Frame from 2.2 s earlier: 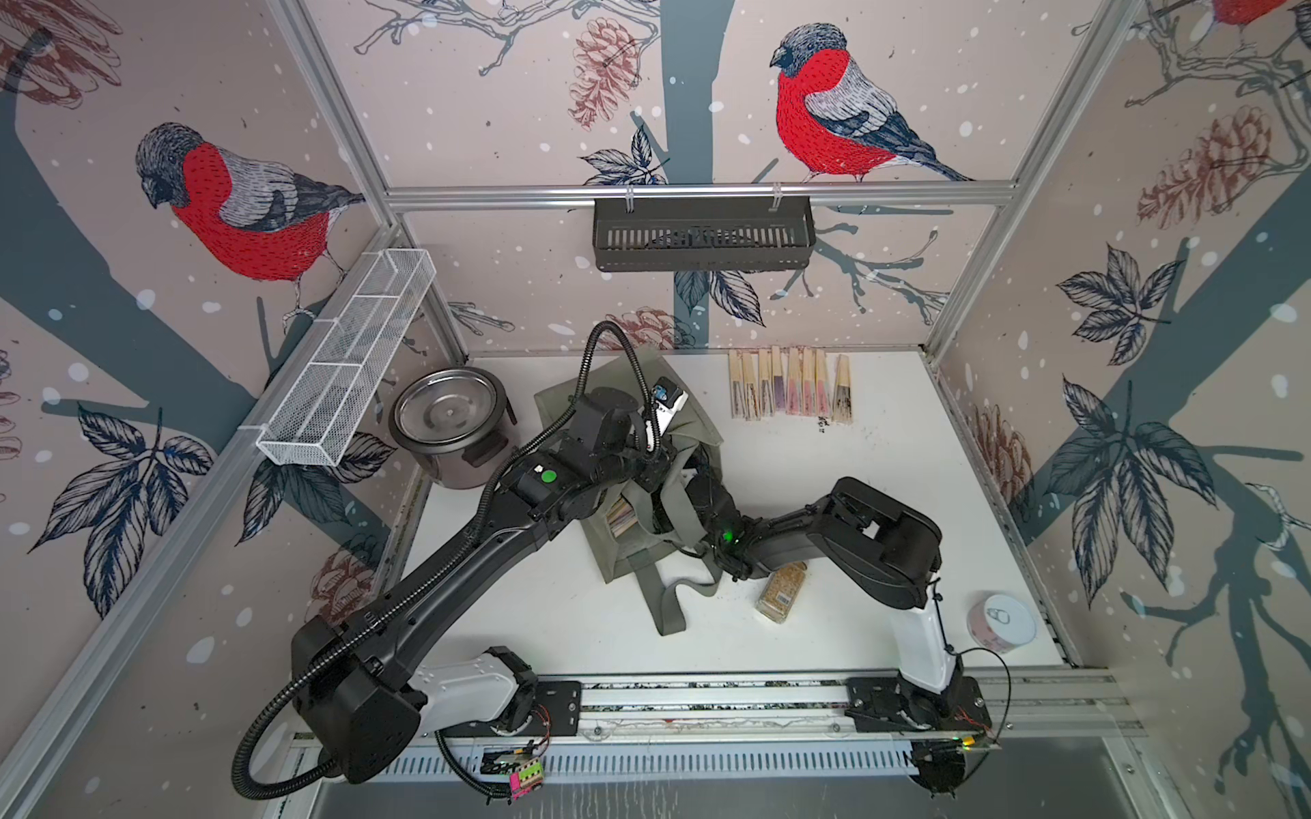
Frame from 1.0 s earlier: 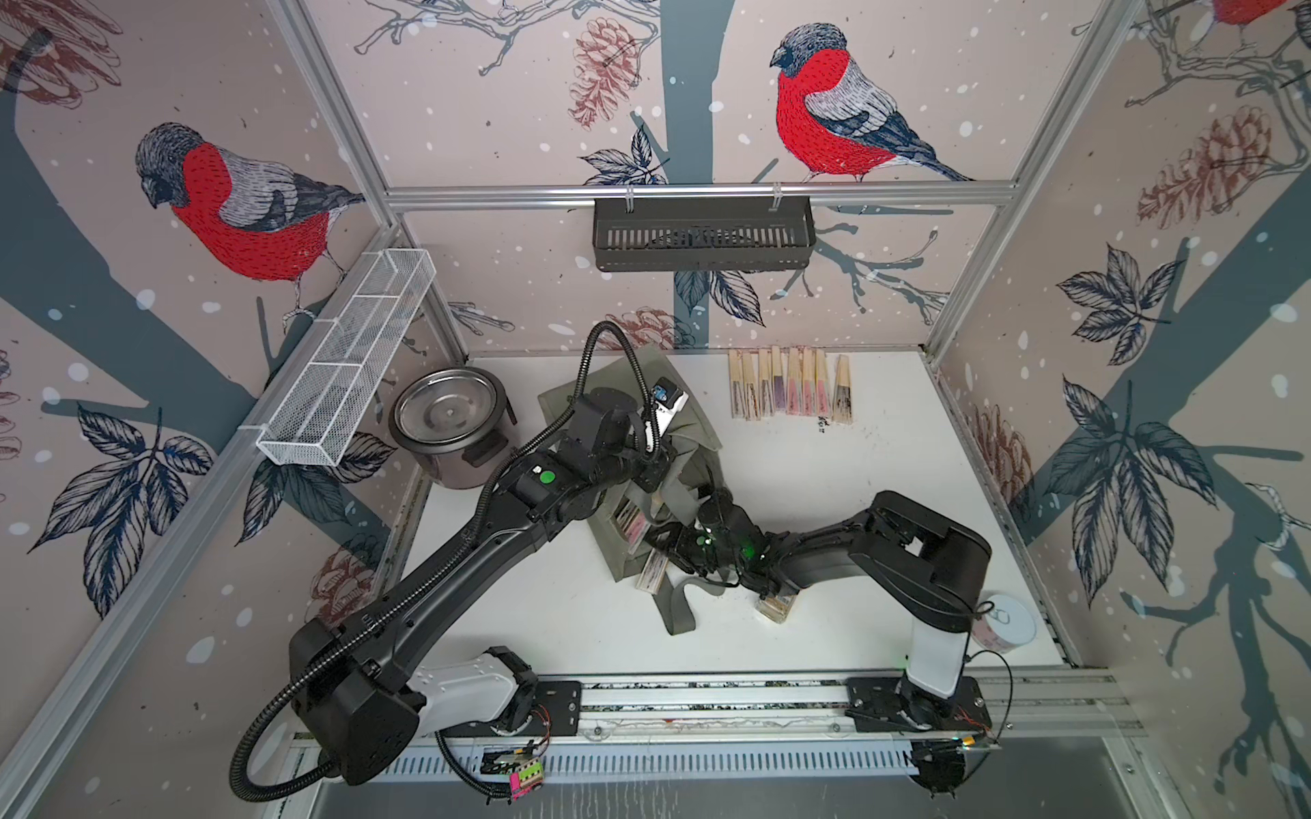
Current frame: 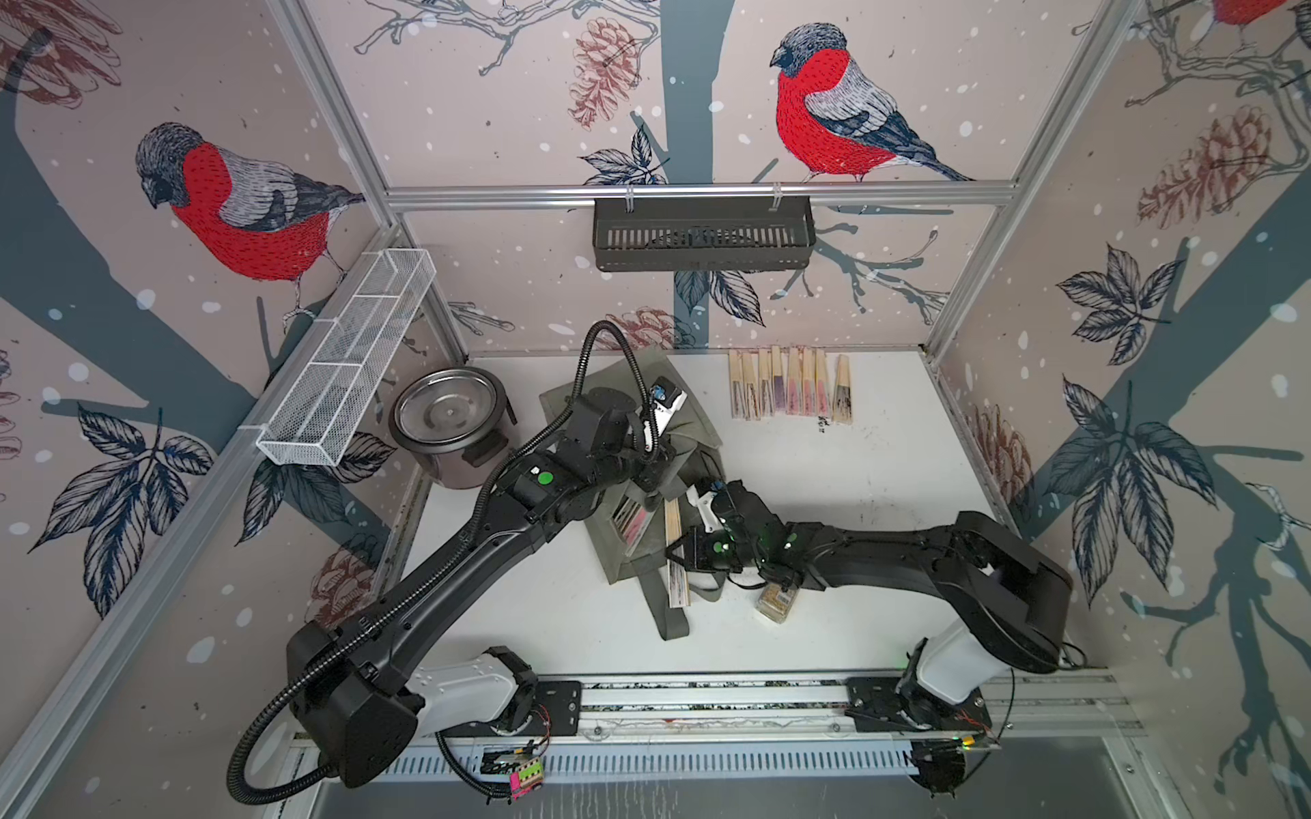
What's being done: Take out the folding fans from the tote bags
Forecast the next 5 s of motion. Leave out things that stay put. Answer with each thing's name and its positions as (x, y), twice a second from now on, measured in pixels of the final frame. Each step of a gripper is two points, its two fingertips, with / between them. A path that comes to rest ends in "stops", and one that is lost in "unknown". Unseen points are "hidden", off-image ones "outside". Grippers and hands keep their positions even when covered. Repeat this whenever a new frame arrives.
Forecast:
grey-patterned bamboo folding fan: (674, 555) (713, 576) (757, 555) (806, 481) (797, 443) (748, 456) (749, 468) (744, 454) (737, 423) (732, 449) (742, 458)
robot's right gripper: (666, 553)/(669, 553) (703, 601)/(705, 600) (751, 567)/(753, 566) (801, 490)/(804, 490) (786, 436)/(788, 437) (742, 470)/(745, 471) (744, 479)/(746, 480) (738, 472)/(741, 473) (725, 417)/(727, 417) (729, 463)/(731, 464) (736, 466)/(739, 468)

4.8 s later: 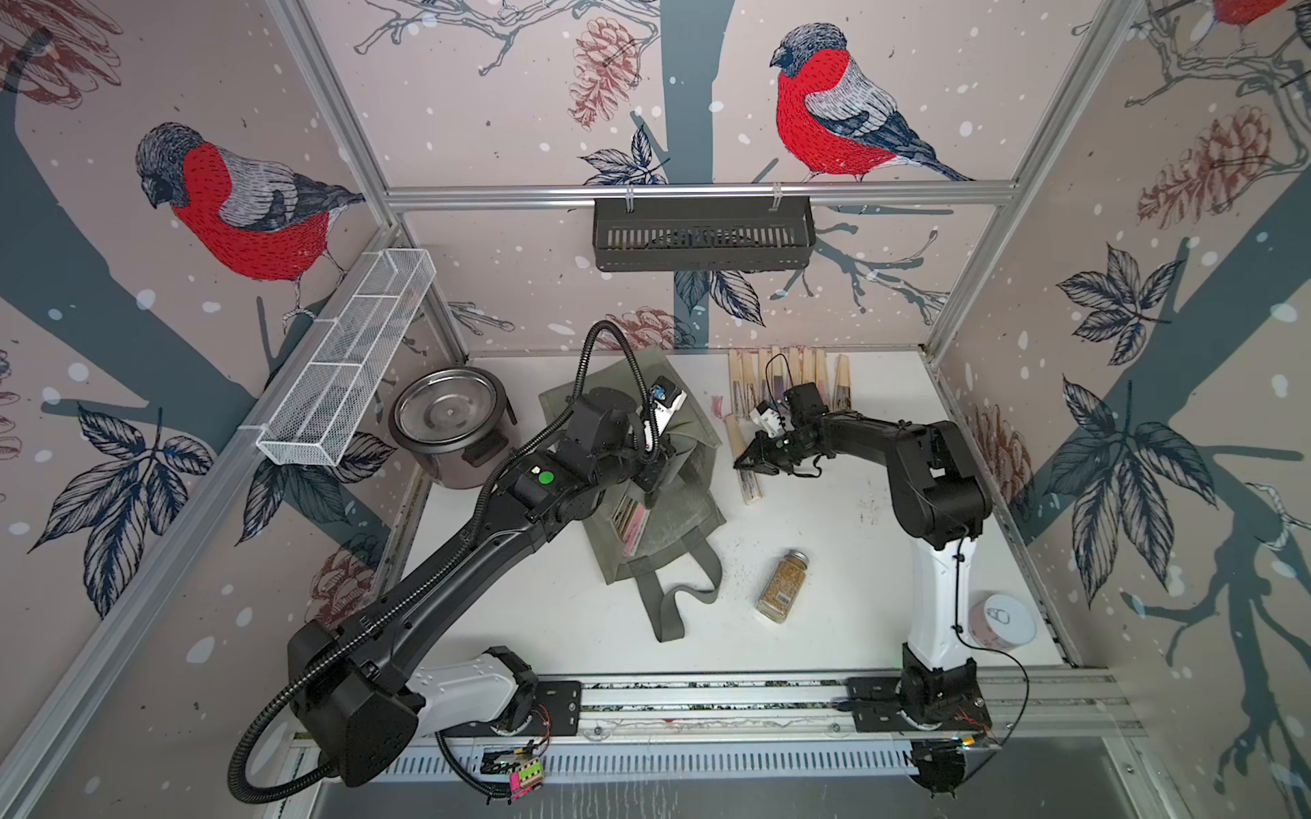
robot's right gripper: (735, 466)/(738, 468) (735, 464)/(746, 467) (726, 455)/(749, 455) (733, 457)/(749, 455) (735, 458)/(747, 459) (736, 451)/(756, 454) (750, 416)/(773, 420) (740, 491)/(760, 492) (692, 558)/(706, 558) (651, 551)/(670, 554) (638, 538)/(660, 546)

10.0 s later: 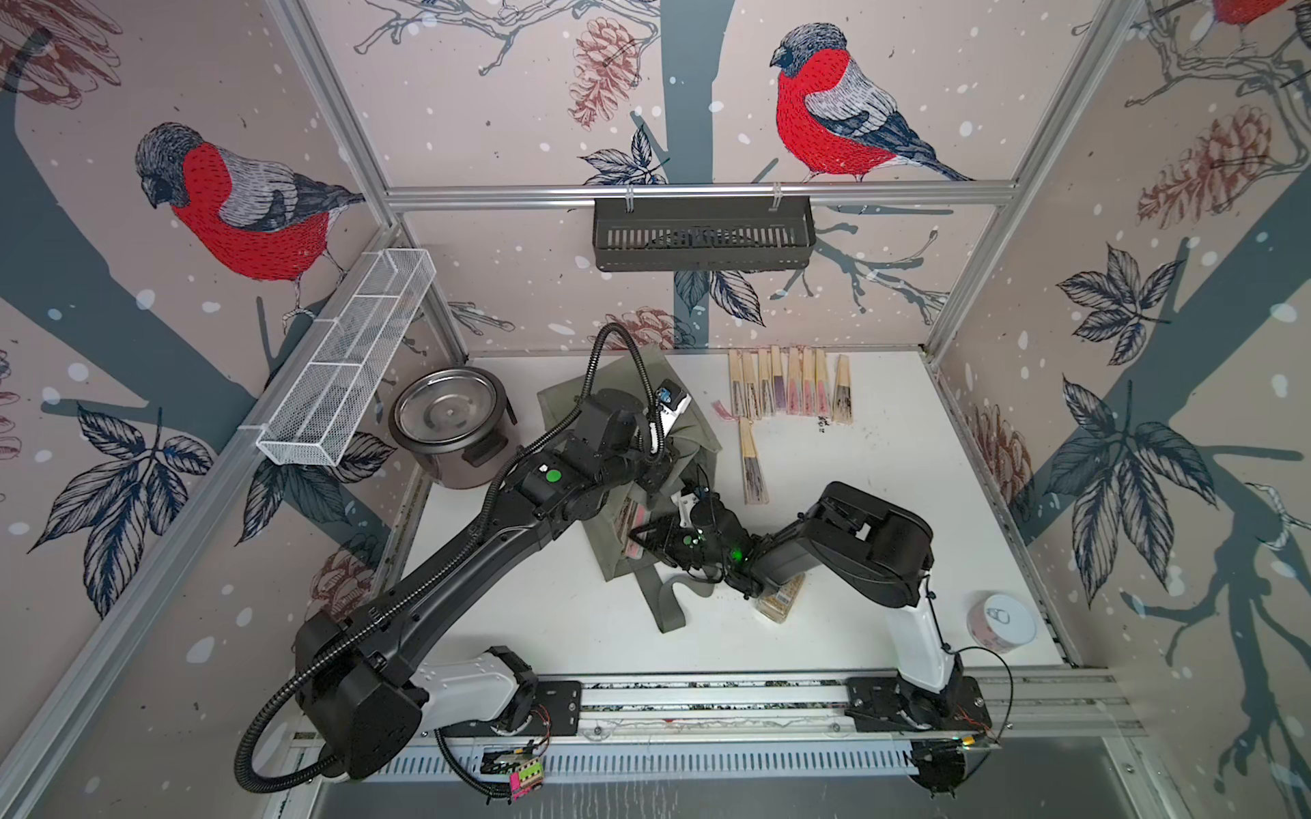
pink bamboo folding fan: (639, 524) (637, 526) (637, 526) (644, 533) (658, 552) (673, 562) (638, 539) (668, 549) (698, 571) (714, 591) (726, 604)
robot's right gripper: (631, 535)/(638, 541) (635, 538)/(638, 541) (629, 537)/(634, 541) (636, 541)/(639, 543) (657, 577)/(660, 577) (685, 594)/(688, 593) (638, 546)/(641, 545) (676, 562)/(679, 560) (711, 600)/(714, 597) (738, 631)/(740, 629) (749, 645)/(749, 641)

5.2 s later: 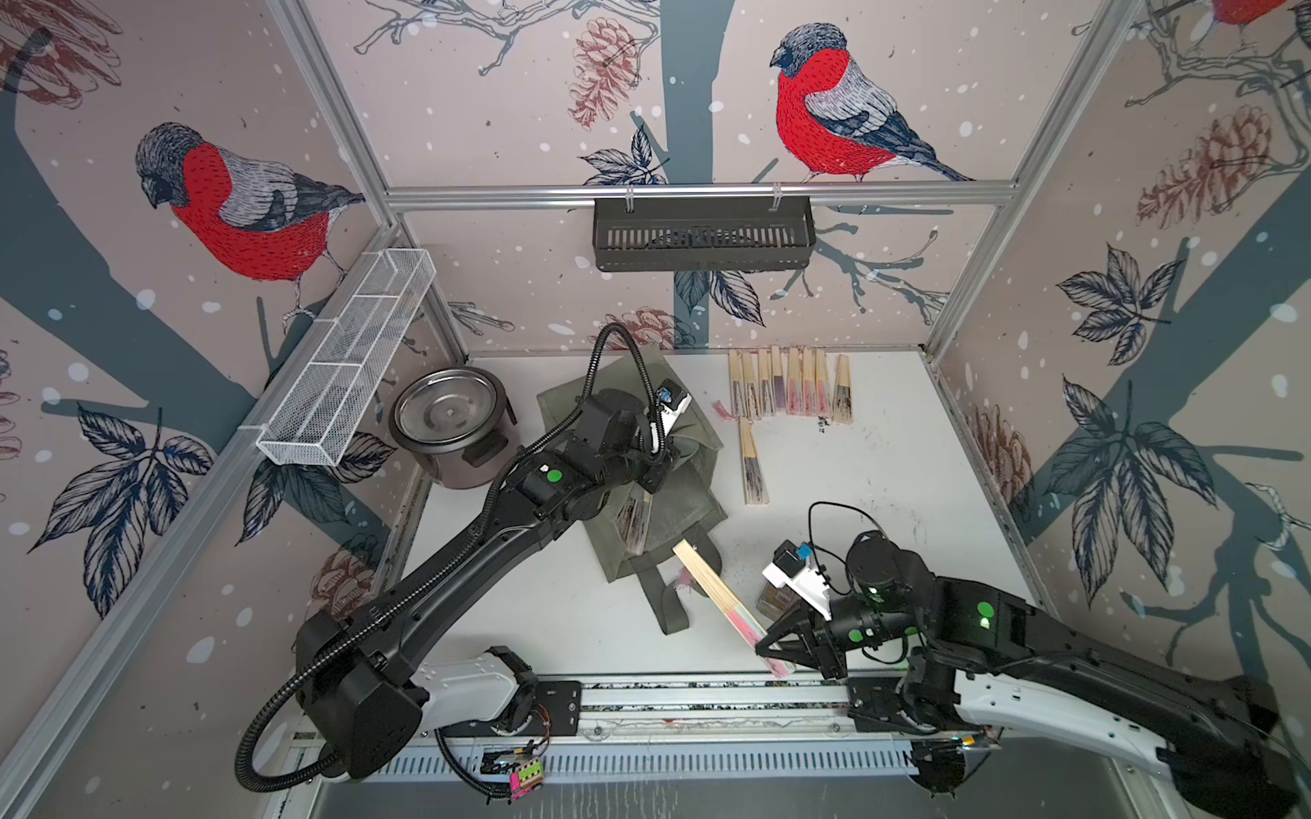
pink bamboo folding fan: (731, 608) (777, 510) (793, 461) (785, 465) (772, 459) (764, 460) stops
robot's right gripper: (758, 649)/(759, 645) (777, 551)/(780, 550) (801, 485)/(804, 486) (784, 491)/(787, 491) (769, 484)/(773, 484) (762, 488)/(767, 489) (757, 489)/(764, 491) (758, 474)/(776, 478) (746, 509)/(764, 509) (688, 568)/(702, 565) (659, 553)/(674, 553)

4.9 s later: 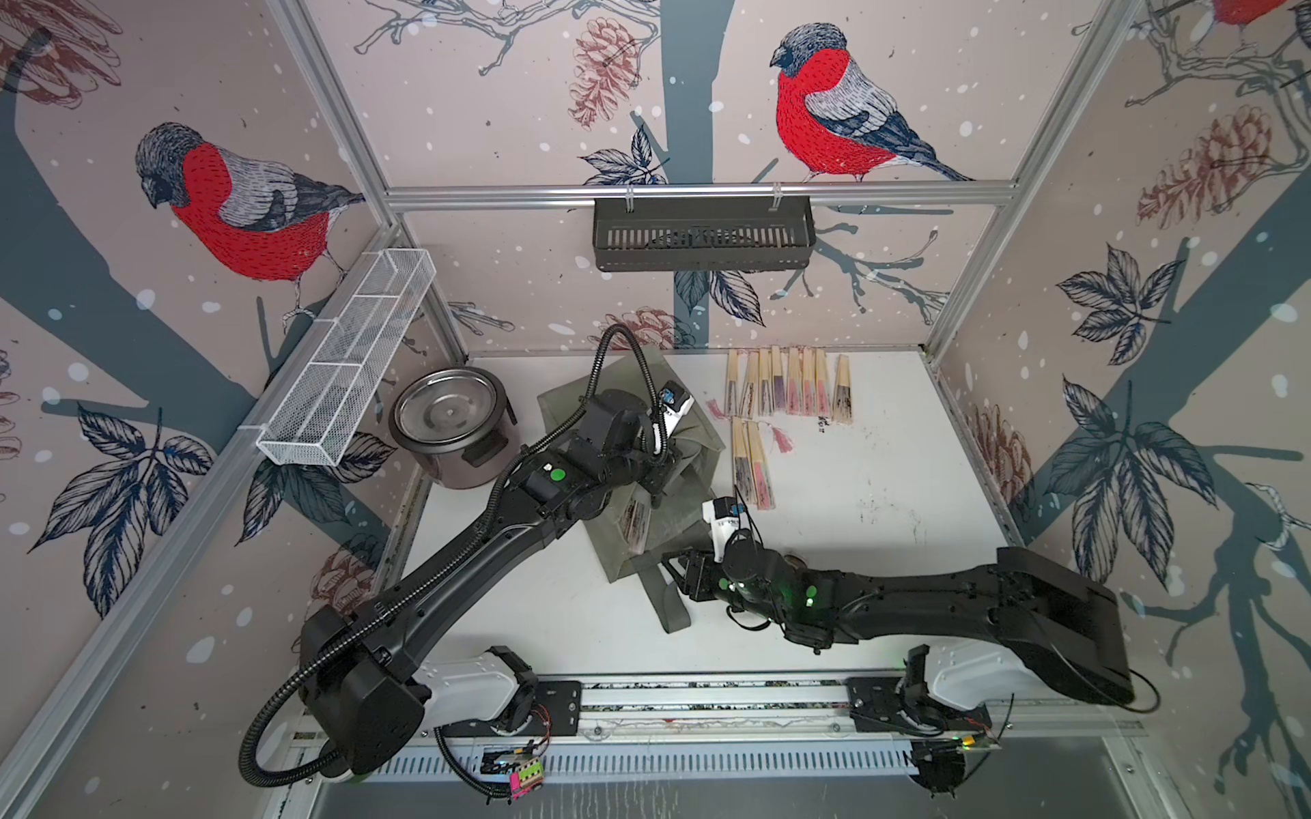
robot's right gripper: (664, 557)/(678, 557) (646, 540)/(661, 544) (641, 532)/(656, 538) (631, 532)/(645, 540) (625, 526)/(636, 535) (626, 527)/(629, 531) (628, 531)/(638, 538) (623, 524)/(631, 531) (623, 525)/(626, 528) (637, 547)/(641, 550) (626, 543)/(632, 548)

